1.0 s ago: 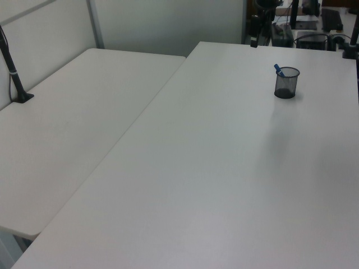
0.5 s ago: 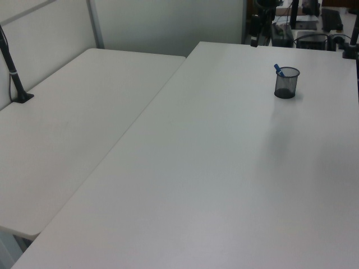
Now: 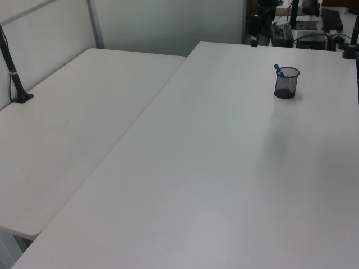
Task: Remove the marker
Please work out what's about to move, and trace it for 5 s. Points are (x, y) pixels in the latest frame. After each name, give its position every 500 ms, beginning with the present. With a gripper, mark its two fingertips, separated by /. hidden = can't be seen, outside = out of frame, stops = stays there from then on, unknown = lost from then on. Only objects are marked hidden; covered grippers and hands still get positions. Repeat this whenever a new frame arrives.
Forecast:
blue and white marker: (284, 80) (284, 80) (284, 80) (284, 80) (284, 80) (284, 80) (284, 80) (285, 79) (282, 62) (271, 56) (261, 87)
gripper: (265, 36)/(254, 46) (265, 36)/(255, 46) (277, 27)/(276, 38) (287, 31)/(287, 44) (287, 48)/(285, 61) (281, 63)/(275, 75) (277, 69)/(273, 74) (275, 69)/(274, 71) (275, 51)/(273, 53) (260, 32)/(258, 34) (248, 71)/(246, 73)

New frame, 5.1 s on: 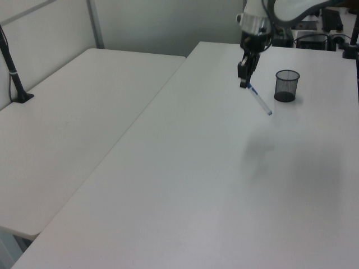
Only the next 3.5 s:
blue and white marker: (259, 99) (256, 123) (251, 134) (250, 140) stops
gripper: (246, 84)/(244, 86) (241, 115)/(240, 117) (235, 125)/(233, 128) (236, 119)/(228, 131) (246, 82)/(235, 94) (276, 39)/(263, 50) (284, 27)/(273, 36) (279, 26)/(270, 36)

